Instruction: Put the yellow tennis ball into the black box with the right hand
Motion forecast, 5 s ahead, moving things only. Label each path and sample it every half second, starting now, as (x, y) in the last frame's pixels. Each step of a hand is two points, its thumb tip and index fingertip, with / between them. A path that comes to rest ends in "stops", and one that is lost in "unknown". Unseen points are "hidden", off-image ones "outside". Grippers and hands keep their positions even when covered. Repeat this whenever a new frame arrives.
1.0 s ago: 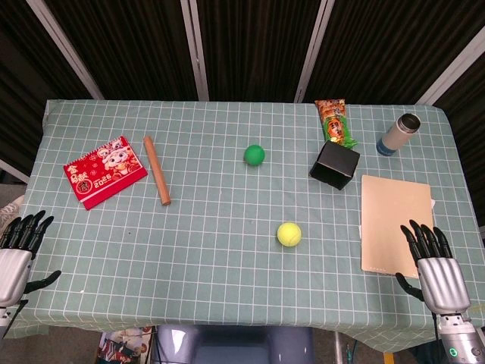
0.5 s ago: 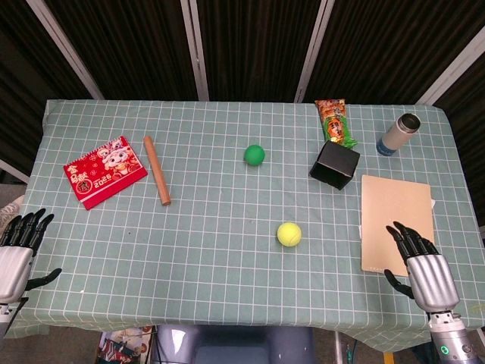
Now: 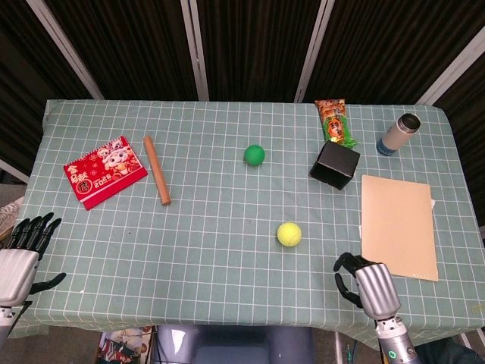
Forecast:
yellow tennis ball: (289, 234) (289, 234) (289, 234) (289, 234) (290, 230) (295, 222) (302, 215) (311, 206) (327, 197) (336, 194) (339, 191)
left robot hand: (65, 275)/(61, 220) (62, 272)/(59, 218) (57, 268)/(51, 216) (52, 266)/(45, 215) (53, 264)/(46, 213) (54, 263)/(47, 212) (56, 263)/(50, 212) (54, 263)/(48, 211) (57, 262)/(51, 210) (60, 262)/(55, 211) (61, 261)/(56, 211)
right robot hand: (337, 275)/(335, 270) (296, 280)/(293, 277) (275, 274)/(272, 271) (271, 263)/(268, 259) (273, 256)/(267, 245) (280, 248)/(273, 229) (285, 242)/(278, 218) (295, 235)/(289, 210) (313, 229)/(308, 204) (323, 221)/(319, 197) (326, 215)/(320, 192)

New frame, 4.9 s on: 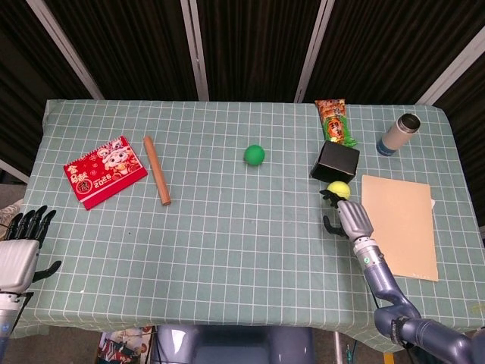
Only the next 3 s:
yellow tennis ball: (338, 192) (341, 187) (345, 183) (343, 177) (338, 176) (335, 167) (335, 166)
left robot hand: (61, 262)/(55, 211) (61, 261)/(57, 210) (65, 260)/(62, 209) (71, 258)/(70, 208) stops
right robot hand: (325, 216)/(320, 192) (327, 212)/(320, 190) (344, 215)/(336, 195) (350, 207)/(342, 188) (339, 205)/(330, 181) (340, 204)/(332, 176) (346, 210)/(336, 181)

